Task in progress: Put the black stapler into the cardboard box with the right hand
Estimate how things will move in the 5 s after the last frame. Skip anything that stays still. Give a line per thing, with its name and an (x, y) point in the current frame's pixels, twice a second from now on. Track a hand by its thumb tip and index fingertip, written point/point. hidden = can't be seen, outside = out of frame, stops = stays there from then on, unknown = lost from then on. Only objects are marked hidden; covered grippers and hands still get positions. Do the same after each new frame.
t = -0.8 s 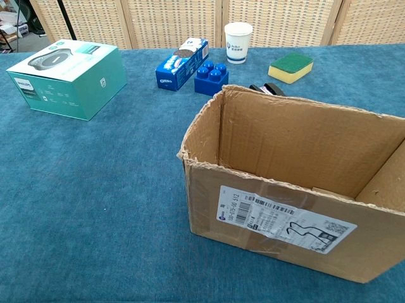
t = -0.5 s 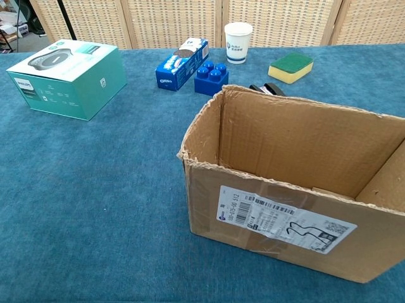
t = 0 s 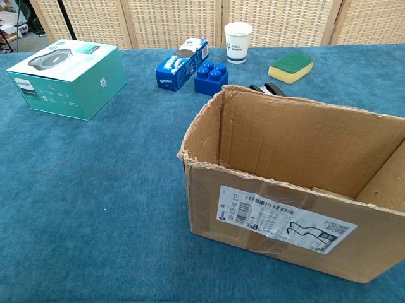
black stapler: (273, 98) (273, 98) (273, 98) (273, 98) (281, 99) (299, 101) (308, 102) (308, 102) (308, 102) (308, 102) (297, 88)
five-fingered robot hand: outside outside (284, 65)/(243, 66) (262, 81)/(230, 82) (276, 87)/(251, 87) (315, 84)/(298, 86) (341, 79)/(310, 63) (328, 85)/(277, 48) (318, 101)/(275, 78) (318, 110)/(292, 100) (309, 98)/(285, 85)

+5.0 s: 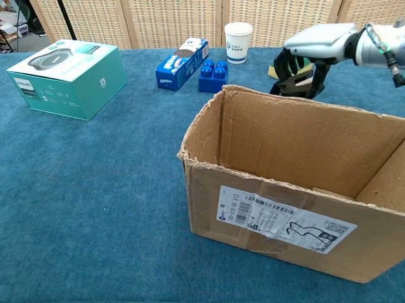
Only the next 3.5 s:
black stapler: (297, 88) (321, 57) (317, 48) (302, 79) (309, 101) (335, 172) hidden hidden
five-fingered robot hand: (309, 98)/(285, 85) (334, 77)/(306, 51) (333, 70)/(300, 44) (317, 91)/(277, 83) (327, 110)/(282, 114) (340, 105)/(267, 117) outside outside

